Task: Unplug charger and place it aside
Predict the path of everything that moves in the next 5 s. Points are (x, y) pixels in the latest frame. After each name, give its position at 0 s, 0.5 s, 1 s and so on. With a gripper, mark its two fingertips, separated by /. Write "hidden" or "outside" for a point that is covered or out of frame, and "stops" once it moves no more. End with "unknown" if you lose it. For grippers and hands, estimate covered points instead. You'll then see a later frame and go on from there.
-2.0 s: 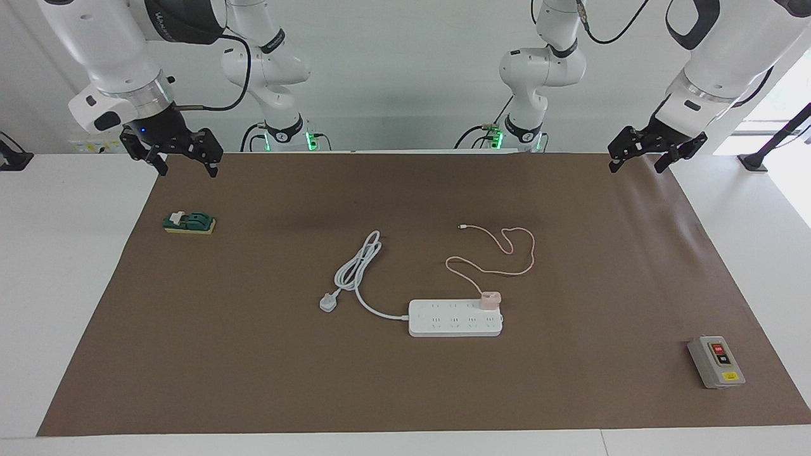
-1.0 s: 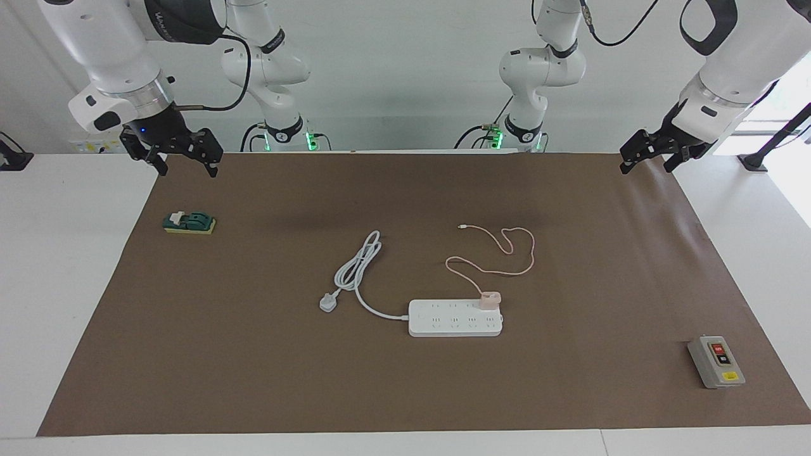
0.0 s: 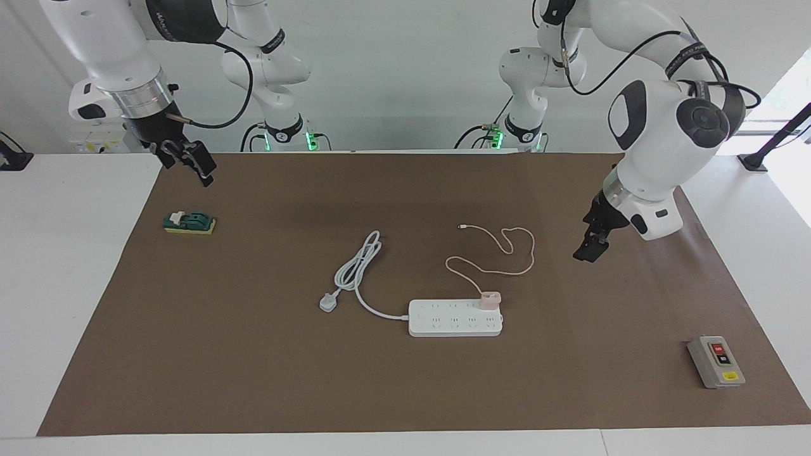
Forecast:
robot's left gripper: (580, 256)/(589, 223) (528, 305)/(523, 269) (504, 313)/(498, 279) (498, 310)/(492, 277) (485, 304)/(481, 271) (500, 310)/(493, 277) (511, 317)/(500, 284) (518, 318)/(505, 286) (507, 318)/(495, 286) stops
robot's right gripper: (171, 166)/(207, 182) (182, 160)/(189, 191) (188, 158)/(183, 192) (230, 175)/(225, 207) (291, 220)/(289, 253) (326, 269)/(326, 306) (359, 291)/(364, 329) (376, 285)/(380, 322) (392, 280)/(402, 314) (419, 291)/(424, 326) (421, 306)/(423, 340)

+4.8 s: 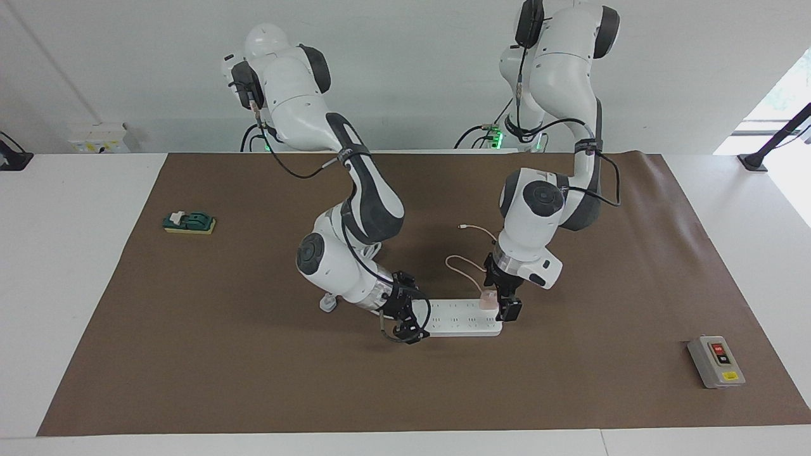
pink charger with cable: (490, 299) (490, 299) (490, 299) (490, 299) (490, 299) (490, 299) (490, 299) (489, 300) (490, 300) (490, 299) (523, 288)
robot's left gripper: (501, 319)/(490, 288) (501, 319)/(490, 288) (502, 319)/(490, 288) (503, 320)/(491, 288) (503, 320)/(491, 288) (504, 320)/(492, 289) (503, 319)/(492, 291) (495, 306)/(494, 304) (495, 305)/(495, 304) (495, 304)/(495, 304) (524, 295)/(524, 294)

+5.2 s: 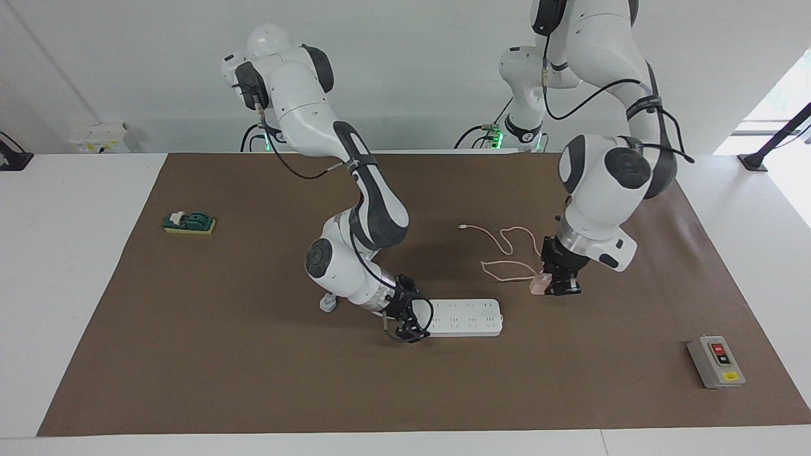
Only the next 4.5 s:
pink charger with cable: (540, 284) (620, 259) (604, 262) (582, 267) stops
robot's left gripper: (550, 287)/(549, 286) (630, 263)/(630, 262) (623, 256)/(626, 247) (633, 249)/(648, 225) (620, 204)/(649, 189) (601, 171)/(637, 163) (593, 167)/(631, 162) stops
robot's right gripper: (423, 303)/(426, 334) (421, 295)/(426, 329) (375, 274)/(382, 308) (268, 227)/(293, 248) (194, 183)/(235, 189) (170, 173)/(215, 170) (170, 176)/(215, 174) (158, 175)/(205, 176) (159, 178)/(206, 178) (164, 178)/(210, 178)

